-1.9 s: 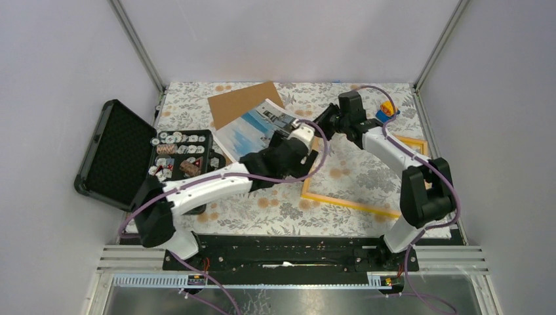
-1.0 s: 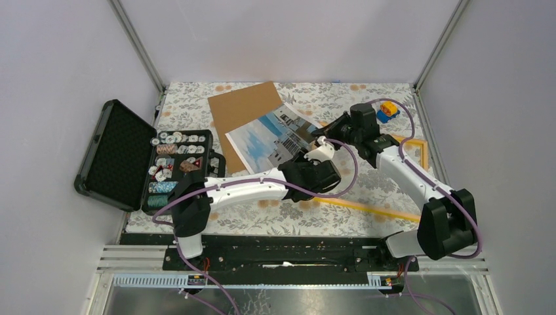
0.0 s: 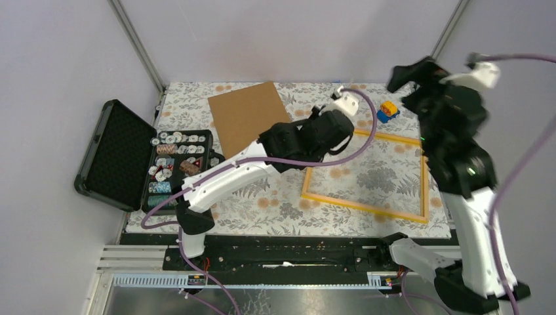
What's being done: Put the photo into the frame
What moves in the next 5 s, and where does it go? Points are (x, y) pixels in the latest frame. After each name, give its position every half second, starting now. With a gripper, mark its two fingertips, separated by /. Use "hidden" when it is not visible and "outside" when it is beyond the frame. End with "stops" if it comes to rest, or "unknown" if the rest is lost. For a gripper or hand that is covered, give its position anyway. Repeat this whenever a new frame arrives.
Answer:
photo print with white back: hidden (348, 119) (336, 149) (350, 165) (357, 167) (364, 168) stops
robot's left gripper: (314, 127)/(314, 127) (327, 118)/(327, 118) (300, 141)/(300, 141) (310, 154)/(310, 154) (326, 157)/(326, 157) (329, 156)/(329, 156) (329, 157)/(332, 156) (314, 151)/(333, 150) (249, 130)/(271, 127) (229, 153)/(247, 141) (229, 162)/(248, 151)
robot's right gripper: (397, 67)/(424, 84) (451, 88)/(479, 108) (415, 96)/(444, 112) (401, 104)/(429, 118) (397, 106)/(425, 119) (397, 108)/(425, 121) (397, 108)/(425, 122) (391, 113)/(419, 125) (345, 116)/(370, 123) (292, 125)/(310, 131) (287, 135)/(304, 141)

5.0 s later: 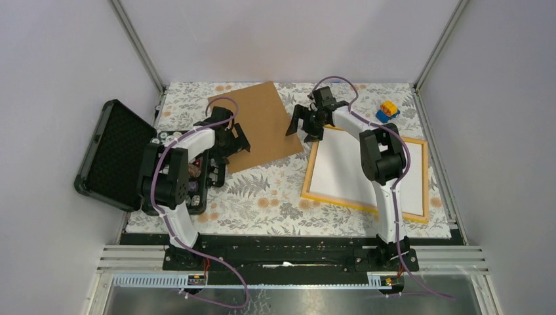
brown backing board: (254, 125) (254, 125) (265, 125) (280, 133) (288, 138) (292, 133) (291, 113) (292, 114) (294, 133) (301, 152) (312, 165)
robot's left gripper: (229, 162)/(248, 151) (230, 162)/(249, 150) (240, 162)/(257, 150) (261, 167)/(279, 157) (263, 168)/(280, 157) (263, 168)/(280, 158) (258, 172)/(276, 166) (231, 137)/(253, 134) (234, 143)/(255, 140) (222, 126)/(243, 118) (229, 159)/(243, 142)
robot's right gripper: (287, 135)/(304, 141) (286, 134)/(300, 142) (291, 133)/(302, 143) (310, 161)/(322, 172) (323, 156)/(333, 167) (319, 155)/(323, 161) (315, 133)/(315, 133) (323, 86)/(323, 86) (334, 113)/(334, 113) (337, 154)/(337, 154) (340, 174)/(340, 174)

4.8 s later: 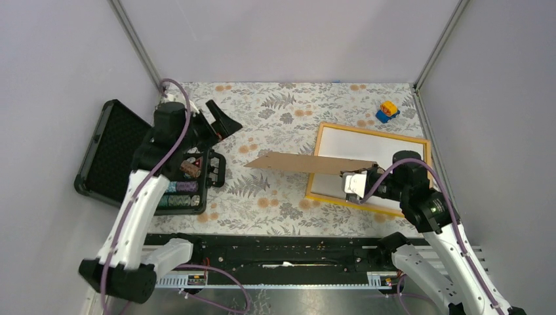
photo print with white back: (371, 171) (371, 171) (371, 171) (371, 171) (371, 171) (371, 171) (371, 171) (371, 171) (378, 171) (383, 171) hidden
brown backing board: (311, 164) (314, 167) (313, 165) (312, 164) (311, 160) (321, 165) (340, 160) (367, 161) (377, 163) (382, 165) (385, 169)
yellow picture frame: (372, 171) (372, 171) (372, 171) (372, 171) (372, 171) (372, 171) (372, 171) (372, 171) (379, 171) (384, 171) (386, 172)
robot's left gripper: (222, 138)/(241, 125) (251, 181)/(256, 160) (269, 176)/(269, 165) (269, 165)/(269, 165) (271, 150)/(271, 150) (281, 155)/(281, 155) (303, 146)/(303, 146) (327, 148)/(327, 148) (341, 152)/(341, 152) (345, 156)/(345, 155) (349, 155)/(351, 154)
robot's right gripper: (340, 173)/(340, 173) (340, 177)/(340, 177) (339, 179)/(339, 179) (337, 197)/(340, 169) (330, 208)/(330, 176) (328, 155)/(350, 148) (334, 146)/(357, 144) (341, 147)/(366, 145) (342, 148)/(367, 146) stops

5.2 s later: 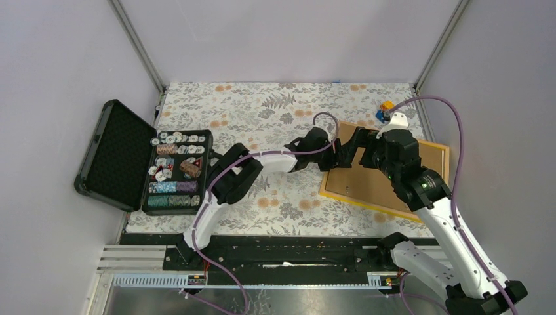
brown backing board: (386, 171) (386, 171) (387, 172) (387, 172) (387, 172) (387, 172) (387, 172) (387, 172) (387, 172) (377, 169) (364, 166)
yellow picture frame: (387, 172) (387, 172) (387, 172) (387, 172) (387, 172) (387, 172) (387, 172) (387, 172) (387, 172) (377, 169) (364, 166)
robot's left gripper: (340, 168)/(351, 166) (316, 165)/(337, 165) (270, 168)/(290, 167) (260, 183)/(279, 181) (263, 186)/(280, 184) (257, 186)/(276, 183) (260, 184)/(279, 182) (279, 190)/(298, 190) (280, 189)/(299, 189) (280, 189)/(299, 189) (276, 187)/(295, 186)
robot's right gripper: (343, 146)/(368, 149) (347, 147)/(372, 154) (319, 154)/(342, 159) (308, 162)/(329, 166) (311, 158)/(333, 161) (285, 161)/(305, 162) (304, 144)/(325, 147) (353, 119)/(373, 128) (332, 120)/(346, 128) (329, 117)/(341, 124) (317, 117)/(329, 123)

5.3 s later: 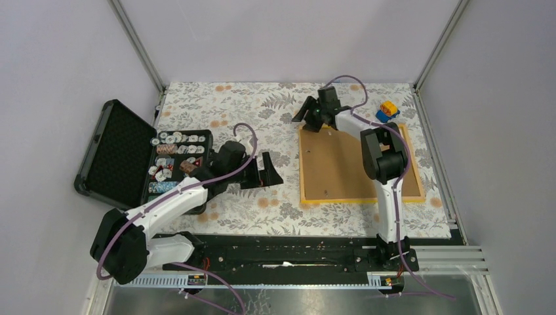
brown backing board: (357, 164) (336, 167) (334, 167) (330, 169) (324, 171) (318, 173) (318, 173) stops
yellow picture frame: (357, 164) (336, 167) (334, 167) (330, 169) (324, 171) (318, 173) (318, 173) stops
robot's left gripper: (264, 184)/(283, 181) (261, 188)/(279, 185) (272, 197)/(289, 194) (274, 198)/(290, 195) (267, 192)/(284, 188) (263, 193)/(281, 187) (263, 193)/(281, 186) (264, 196)/(282, 187) (270, 191)/(290, 186) (277, 181)/(297, 178) (251, 181)/(271, 174)
robot's right gripper: (293, 121)/(303, 128) (263, 134)/(277, 141) (355, 124)/(373, 135) (384, 132)/(399, 147) (372, 146)/(385, 162) (362, 154)/(376, 168) (362, 154)/(375, 168) (362, 154)/(375, 168) (362, 153)/(375, 167) (359, 155)/(373, 169) (353, 161)/(374, 170)

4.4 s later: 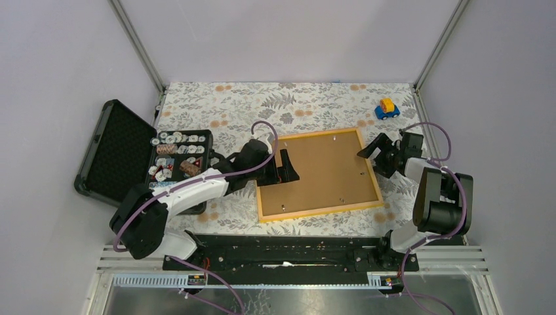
robot's left gripper: (278, 181)/(298, 177) (253, 176)/(273, 170) (251, 190)/(266, 184) (256, 189)/(259, 187) stops
robot's right gripper: (358, 154)/(372, 168) (362, 162)/(382, 174) (315, 162)/(332, 166) (268, 154)/(275, 156) (262, 158)/(266, 160) (260, 163)/(264, 164) (258, 165)/(262, 166) (254, 167)/(259, 169) (257, 168)/(264, 170) (252, 165)/(259, 167) (275, 182)/(285, 181)

